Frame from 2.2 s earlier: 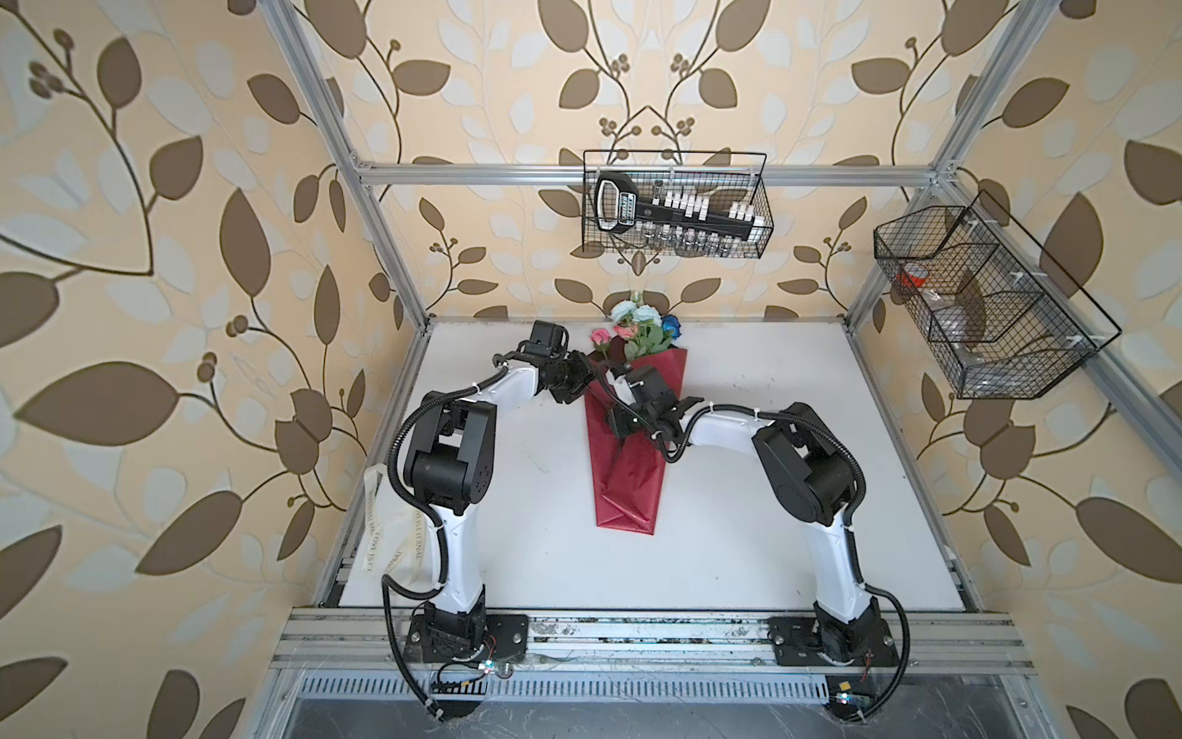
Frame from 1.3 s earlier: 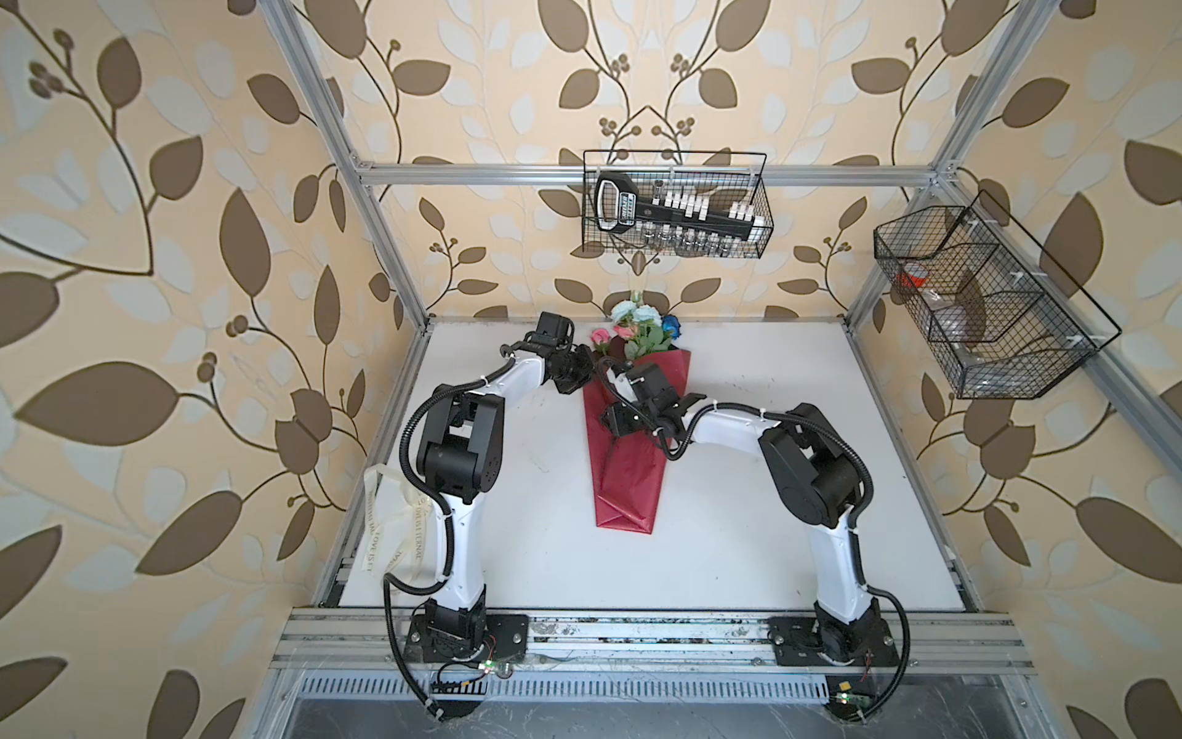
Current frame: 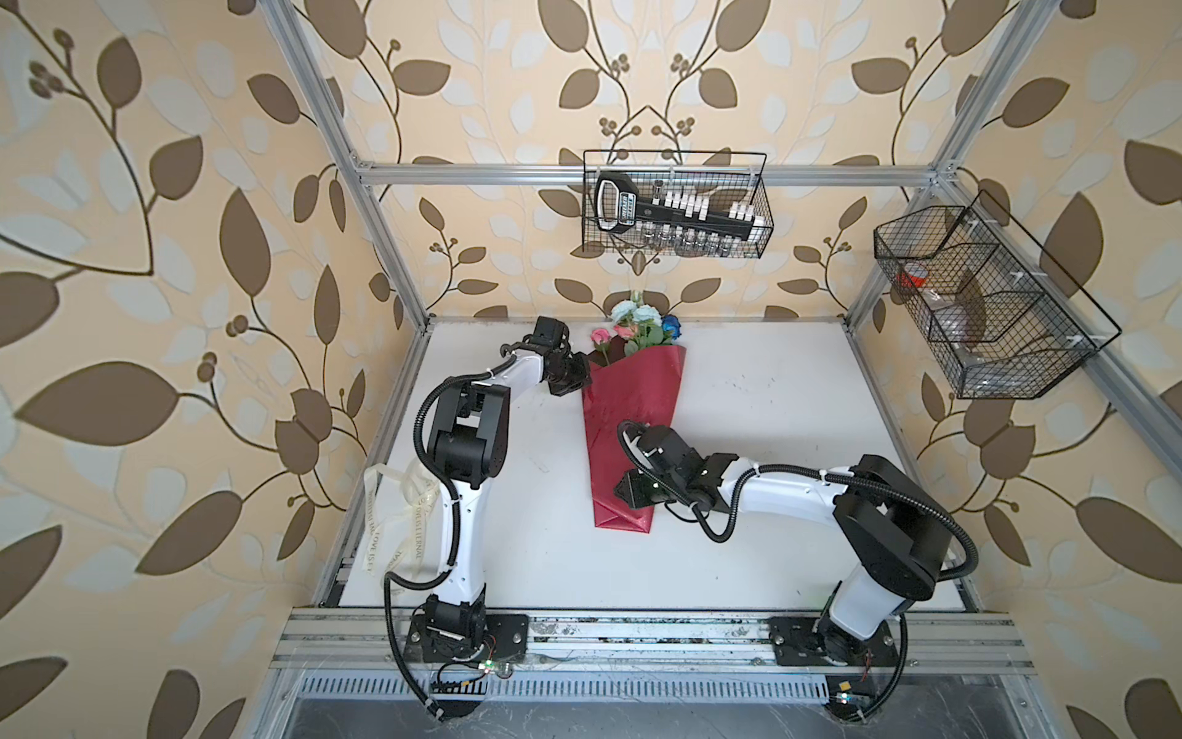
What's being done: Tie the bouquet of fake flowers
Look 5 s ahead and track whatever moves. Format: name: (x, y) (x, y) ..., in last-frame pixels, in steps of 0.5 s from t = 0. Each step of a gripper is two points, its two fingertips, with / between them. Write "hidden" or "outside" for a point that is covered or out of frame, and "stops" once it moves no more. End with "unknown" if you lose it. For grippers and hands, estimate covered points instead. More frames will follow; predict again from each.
robot's left gripper: (590, 381)/(591, 380) (591, 380)/(591, 380) (565, 374)/(587, 365) (550, 479)/(574, 467) (574, 504)/(602, 494) (586, 504)/(600, 500) (595, 500)/(596, 500) stops
robot's right gripper: (615, 492)/(621, 491) (619, 513)/(624, 512) (619, 514)/(624, 513) (619, 513)/(622, 512) (618, 513)/(621, 512) (618, 513)/(621, 512) (618, 514)/(622, 514) (629, 486)/(632, 487) (640, 471)/(643, 473) (652, 441)/(655, 443) (667, 408)/(669, 410)

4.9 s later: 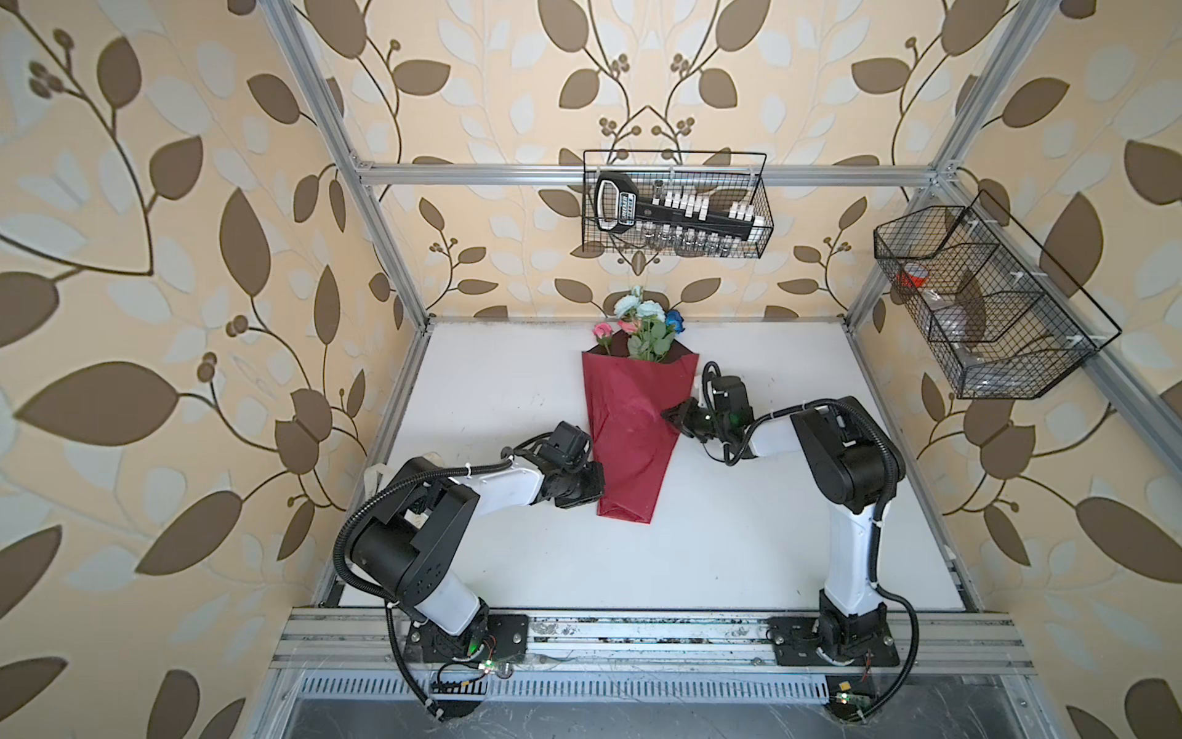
flower bouquet in red wrap: (635, 403) (637, 401) (637, 401) (636, 402) (635, 403) (635, 403) (635, 402) (635, 402) (635, 401) (653, 410) (710, 409)
robot's left gripper: (600, 493)/(601, 493) (600, 493)/(601, 493) (600, 493)/(601, 493) (600, 494)/(600, 494) (601, 495)/(601, 494) (603, 495)/(603, 495) (603, 495)/(603, 495) (603, 496)/(604, 496) (603, 496)/(604, 496) (622, 508)/(622, 508) (642, 524)/(665, 520)
robot's right gripper: (664, 414)/(666, 416) (678, 389)/(680, 391) (694, 363)/(696, 365) (706, 350)/(710, 354) (717, 358)/(724, 367) (679, 407)/(694, 419) (661, 406)/(670, 414) (683, 368)/(688, 373) (683, 363)/(683, 364) (700, 373)/(700, 373) (765, 372)/(771, 378)

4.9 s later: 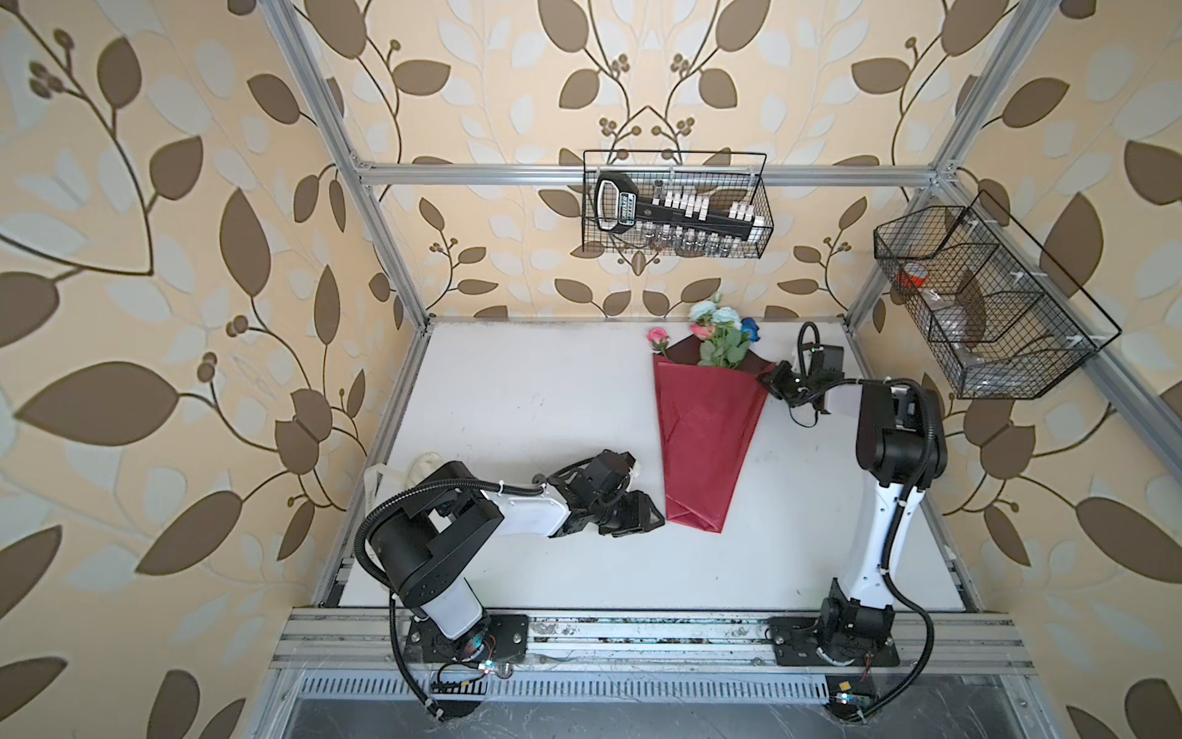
flower bouquet in red wrap: (707, 410) (720, 406) (720, 406) (721, 406) (746, 406) (778, 405) stops
cream ribbon: (397, 510) (397, 510) (397, 510) (397, 510) (397, 510) (397, 510) (397, 510) (397, 510) (399, 510) (432, 504) (506, 490)
robot's left gripper: (645, 524)/(661, 521) (611, 510)/(651, 507) (561, 486)/(603, 475) (556, 487)/(598, 475) (555, 486)/(597, 474) (554, 486)/(596, 473) (495, 484)/(537, 461) (418, 491)/(449, 451) (416, 500)/(434, 466) (466, 459)/(468, 455) (600, 466)/(616, 455)
robot's right gripper: (757, 377)/(758, 377) (767, 372)/(782, 386) (717, 388)/(741, 397) (658, 412)/(688, 411) (695, 421)/(700, 420) (742, 428)/(753, 426) (715, 409)/(754, 405) (706, 389)/(750, 389) (716, 381)/(761, 384) (726, 375)/(771, 383) (718, 394)/(761, 404)

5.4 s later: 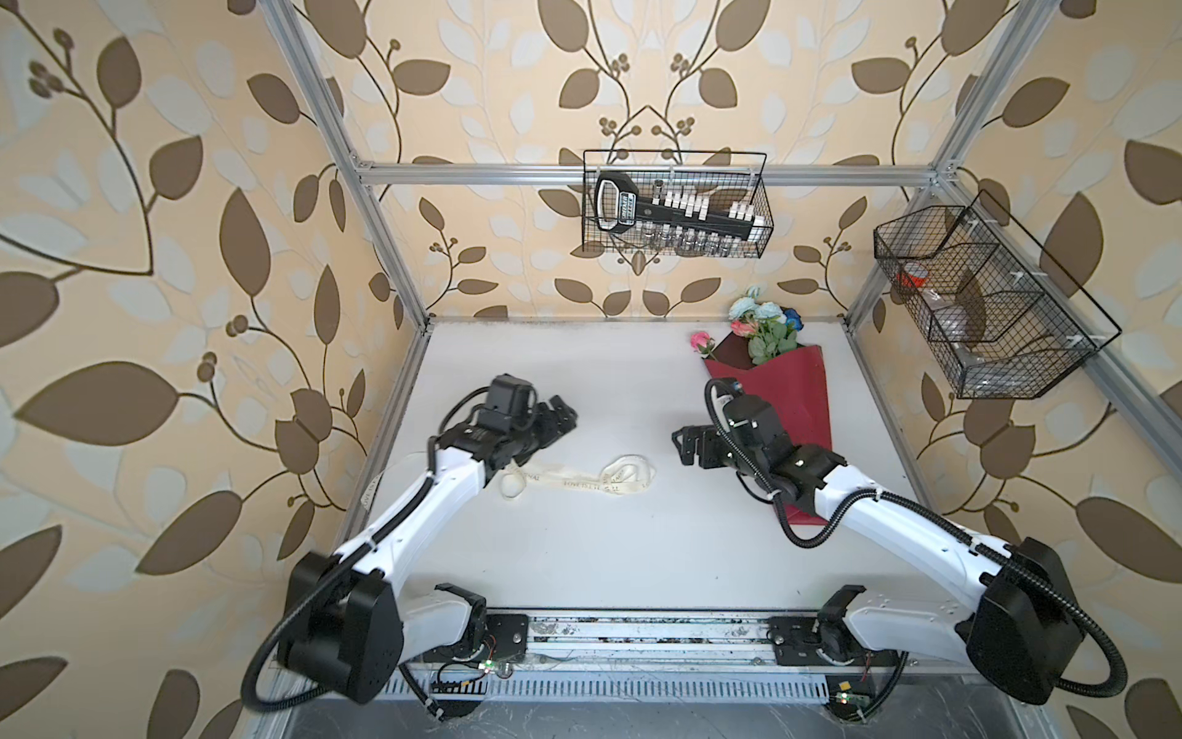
cream ribbon: (565, 479) (565, 479) (565, 479) (569, 477) (554, 466) (538, 456) (528, 449) (527, 452) (530, 445) (555, 412) (587, 406)
robot's left gripper: (540, 441)/(574, 416) (483, 481)/(504, 451) (490, 455)/(498, 443) (496, 446)/(497, 445) (462, 441)/(463, 440) (407, 384)/(408, 383) (424, 355)/(424, 355) (429, 360)/(430, 359) (422, 360)/(422, 359) (347, 317)/(347, 317) (349, 353)/(350, 353)
robot's right gripper: (675, 437)/(717, 433) (605, 480)/(638, 466) (616, 460)/(649, 447) (631, 463)/(655, 452) (692, 443)/(695, 442) (769, 410)/(784, 412) (626, 487)/(640, 480) (585, 489)/(599, 481) (609, 466)/(609, 466) (750, 399)/(750, 399) (757, 389)/(757, 389)

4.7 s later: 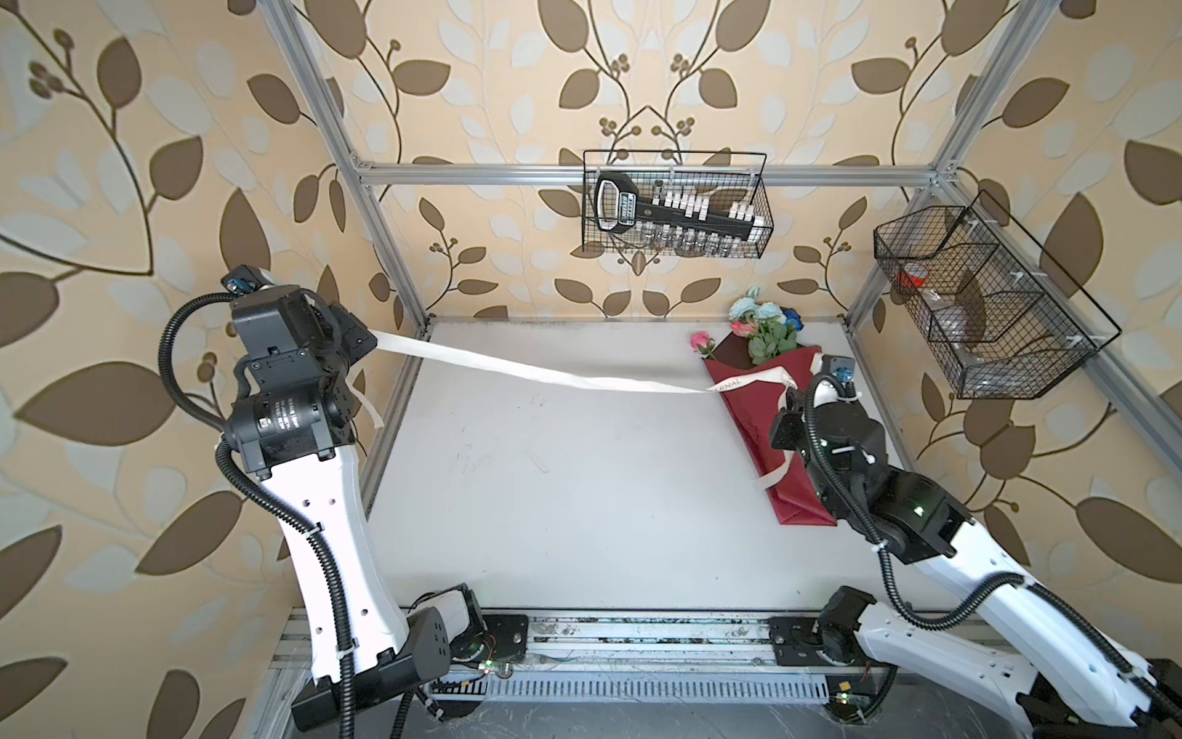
cream ribbon: (580, 382) (591, 421) (584, 427) stops
robot's left gripper: (333, 326)/(334, 325) (390, 389)/(391, 389) (413, 402)/(415, 400) (407, 417)/(438, 386) (479, 425)/(510, 393) (490, 421)/(520, 389) (493, 423)/(523, 392) (602, 427)/(637, 412) (710, 416)/(740, 408) (726, 417)/(743, 412) (740, 420)/(740, 420)
robot's right gripper: (786, 392)/(786, 392) (740, 410)/(741, 410) (715, 408)/(717, 408) (712, 406)/(728, 405) (682, 452)/(697, 451) (711, 479)/(711, 479) (731, 486)/(744, 489) (794, 418)/(839, 437) (812, 413)/(851, 434) (789, 407)/(820, 429) (759, 412)/(792, 429)

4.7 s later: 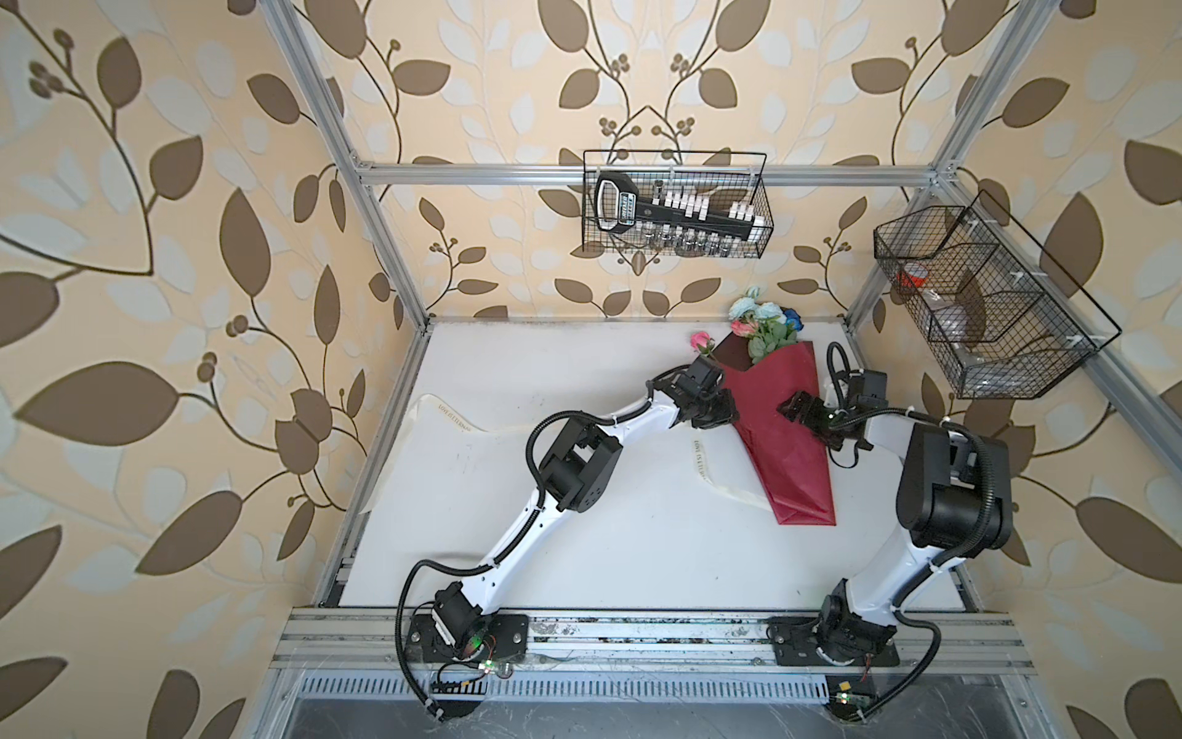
flower bouquet in red wrap: (776, 405) (766, 401) (757, 398) (761, 401) (755, 399) (708, 394) (645, 397) (653, 408) (692, 422) (664, 408) (649, 413)
robot's left gripper: (734, 418)/(740, 416) (740, 420)/(741, 420) (741, 420)/(741, 419) (714, 425)/(738, 418) (630, 398)/(672, 390) (551, 423)/(596, 411) (520, 438)/(567, 423) (529, 445)/(574, 432) (535, 448)/(579, 434) (483, 445)/(524, 419) (465, 451)/(503, 421)
robot's right gripper: (779, 408)/(809, 429) (752, 415)/(786, 430) (749, 417)/(761, 420) (768, 426)/(769, 426) (761, 417)/(762, 417) (695, 415)/(695, 415) (630, 418)/(631, 419) (630, 442)/(631, 442) (692, 442)/(692, 442) (659, 418)/(659, 418) (652, 435)/(652, 436)

